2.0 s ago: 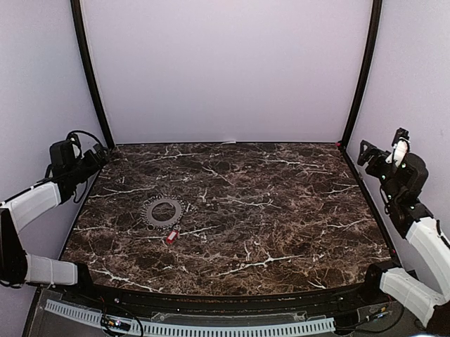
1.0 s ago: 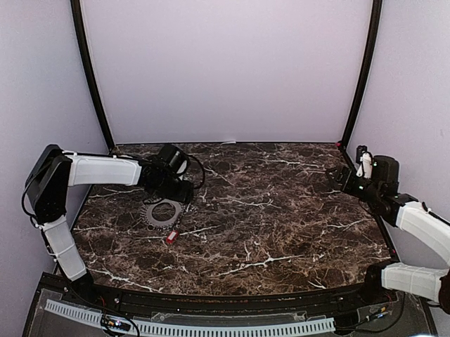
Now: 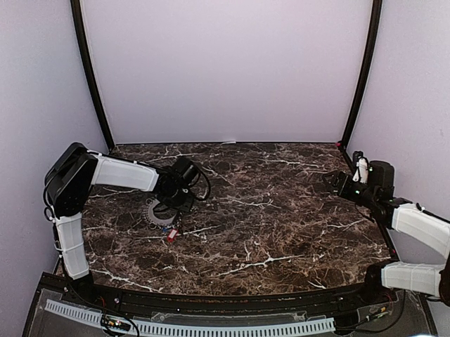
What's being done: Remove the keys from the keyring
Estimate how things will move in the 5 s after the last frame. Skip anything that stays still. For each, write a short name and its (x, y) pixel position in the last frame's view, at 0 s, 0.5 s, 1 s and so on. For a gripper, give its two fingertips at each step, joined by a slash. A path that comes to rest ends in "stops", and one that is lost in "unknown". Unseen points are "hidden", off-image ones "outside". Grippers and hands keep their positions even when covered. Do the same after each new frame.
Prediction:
large metal keyring disc: (164, 212) (164, 206) (186, 194) (207, 186) (221, 184) (222, 182) (222, 179) (222, 176) (218, 174) (218, 188) (225, 214)
key with red tag: (172, 234) (172, 228) (183, 218) (200, 215) (204, 220) (203, 218) (203, 215) (204, 214) (207, 213) (212, 221) (220, 228)
key with blue tag: (165, 229) (172, 220) (190, 213) (210, 212) (213, 221) (211, 212) (211, 207) (214, 204) (221, 204) (226, 206) (227, 206)
robot's left gripper: (180, 203)/(185, 205) (182, 198)/(182, 198) (192, 176)/(193, 176) (211, 167)/(211, 167) (218, 167)/(219, 167) (219, 162)/(220, 162) (219, 160)/(220, 161) (219, 158)/(219, 158) (211, 157)/(211, 157) (205, 169)/(205, 169) (206, 186)/(209, 186)
robot's right gripper: (324, 177)/(342, 183) (315, 177)/(333, 183) (277, 189)/(292, 186) (234, 209)/(243, 198) (213, 218)/(219, 206) (205, 219)/(208, 211) (207, 215)/(209, 212) (207, 210)/(209, 208) (219, 201)/(220, 201) (224, 203)/(224, 202) (224, 206)/(224, 205)

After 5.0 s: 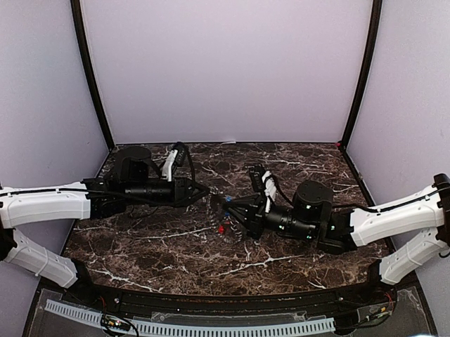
large metal keyring disc: (226, 216) (229, 213) (229, 224) (228, 227) (227, 231) (227, 232) (228, 231) (231, 227) (231, 229) (229, 237) (221, 242)
key with red tag: (221, 228) hidden (227, 229) (225, 231) (224, 238) (225, 240) (225, 238) (237, 232) (231, 236) (226, 238) (220, 248)
key with blue tag: (227, 206) (226, 206) (224, 210) (223, 212) (222, 213) (222, 213) (224, 212) (229, 209) (228, 216) (225, 218) (223, 223)
robot's left gripper: (204, 190)/(208, 191) (186, 201)/(195, 203) (208, 209)/(209, 214) (213, 208)/(214, 213) (211, 206)/(212, 211) (214, 208)/(214, 213) (215, 210)/(215, 212) (214, 214)/(214, 214) (211, 210)/(211, 212) (207, 211)/(208, 220) (212, 216)/(213, 224)
robot's right gripper: (224, 205)/(224, 205) (223, 205)/(223, 204) (221, 209)/(221, 209) (219, 213)/(219, 212) (219, 211)/(219, 210) (218, 212)/(219, 212) (218, 212)/(219, 212) (224, 208)/(224, 207) (224, 217)/(225, 217) (222, 216)/(222, 215) (220, 221)/(220, 221)

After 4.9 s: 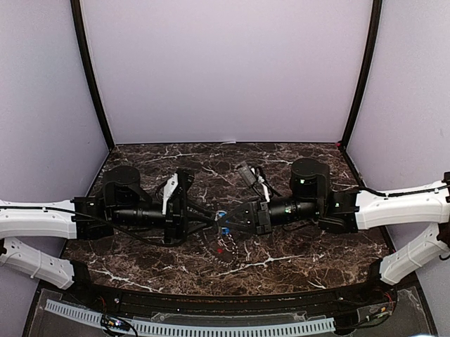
large metal keyring disc: (219, 242) (234, 243) (231, 243) (224, 239) (222, 237) (229, 239) (218, 238) (214, 240) (210, 245) (213, 244) (221, 248)
key with red tag: (219, 249) (225, 245) (230, 246) (227, 243) (227, 243) (223, 244) (219, 241) (215, 252) (207, 255) (207, 253) (215, 255)
key with blue tag: (223, 223) (223, 223) (223, 223) (222, 221) (222, 220) (222, 220) (228, 222) (229, 230) (221, 240) (221, 241) (230, 234)
robot's left gripper: (211, 215)/(212, 223) (216, 221)/(218, 230) (214, 216)/(218, 231) (212, 214)/(218, 232) (214, 214)/(218, 226) (216, 217)/(217, 218) (215, 216)/(216, 217) (211, 222)/(211, 222) (213, 226)/(213, 227) (215, 227)/(215, 227) (212, 230)/(212, 231)
robot's right gripper: (220, 221)/(220, 221) (220, 222)/(220, 221) (220, 221)/(220, 221) (219, 220)/(220, 220) (219, 219)/(220, 219) (219, 219)/(220, 219) (226, 220)/(226, 220) (226, 227)/(227, 227) (217, 240)/(217, 240) (217, 242)/(218, 241) (227, 231)/(227, 230)

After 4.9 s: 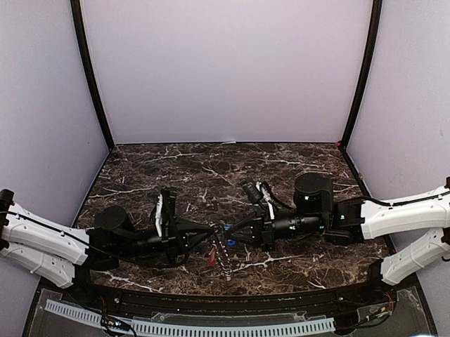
large metal keyring disc: (220, 249) (228, 245) (227, 242) (229, 245) (231, 246) (232, 247) (234, 247) (238, 247) (241, 247) (238, 250) (236, 245)
key with red tag: (212, 257) (230, 245) (229, 243) (232, 245) (231, 247) (229, 248) (232, 247) (235, 250) (237, 251) (234, 251) (232, 250)
key with blue tag: (229, 235) (237, 227) (239, 228) stops
robot's left gripper: (212, 230)/(212, 230) (204, 223)/(206, 233) (215, 218)/(221, 229) (222, 233)/(226, 242) (223, 223)/(227, 232) (232, 218)/(235, 226) (226, 215)/(230, 224) (227, 222)/(230, 230) (229, 228)/(231, 234) (230, 225)/(233, 234) (233, 228)/(233, 229)
robot's right gripper: (226, 232)/(227, 231) (234, 225)/(234, 225) (236, 226)/(237, 226) (236, 226)/(236, 225) (236, 227)/(236, 226) stops

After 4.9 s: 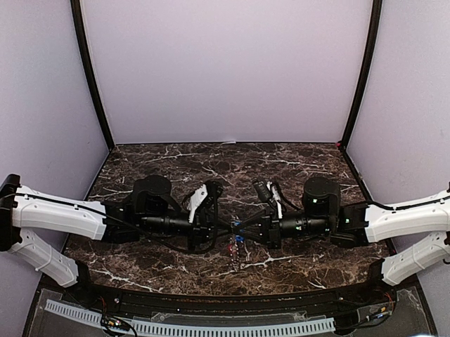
large metal keyring disc: (236, 246) (238, 242) (224, 245) (221, 247) (219, 248) (214, 252) (209, 250) (206, 243) (204, 230) (202, 228) (206, 224)
key with red tag: (231, 249) (233, 256) (217, 256) (211, 258) (210, 259) (204, 263) (200, 264) (195, 261) (201, 260) (209, 245) (216, 230)
key with blue tag: (238, 231) (243, 229) (234, 239) (230, 244) (230, 241) (226, 246) (224, 250) (222, 249) (216, 252) (224, 237) (243, 214)
robot's left gripper: (233, 228)/(233, 229) (227, 228)/(227, 228) (223, 235)/(223, 235) (220, 237)/(220, 237) (213, 233)/(213, 234) (209, 238)/(209, 238) (209, 238)/(209, 238) (205, 233)/(205, 234) (200, 226)/(200, 226) (199, 209)/(199, 210) (198, 202)/(198, 203)
robot's right gripper: (234, 230)/(234, 230) (240, 227)/(240, 227) (231, 239)/(231, 239) (227, 244)/(227, 244) (227, 239)/(227, 239) (223, 247)/(223, 246) (221, 254)/(221, 253) (220, 252)/(220, 252) (219, 256)/(219, 256) (223, 242)/(223, 242) (241, 220)/(241, 220)

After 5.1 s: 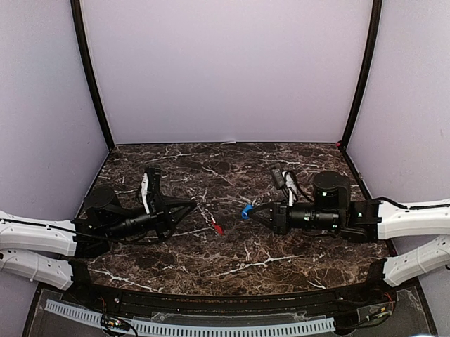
large metal keyring disc: (207, 223) (195, 230) (193, 231) (193, 233) (201, 237) (200, 242) (209, 232) (205, 234) (207, 233) (208, 231) (208, 228)
key with red tag: (217, 227) (200, 232) (200, 231) (203, 235) (210, 242) (207, 250) (205, 251) (200, 252) (207, 253) (203, 250) (200, 246)
key with blue tag: (246, 211) (269, 229) (260, 229) (257, 230) (257, 230) hidden hidden hidden hidden hidden hidden
robot's left gripper: (194, 202)/(194, 203) (179, 208)/(179, 208) (172, 210)/(172, 211) (180, 215)/(180, 215) (187, 218)/(187, 218) (195, 222)/(195, 223) (202, 219)/(202, 219) (202, 218)/(202, 218) (203, 219)/(203, 219) (203, 216)/(203, 216) (202, 214)/(202, 214)
robot's right gripper: (250, 212)/(250, 212) (270, 229)/(271, 229) (262, 228)/(265, 228) (256, 216)/(269, 215) (227, 235)/(228, 224) (212, 254)/(211, 241) (208, 256)/(207, 248) (207, 253)/(207, 247) (205, 251)/(205, 240) stops

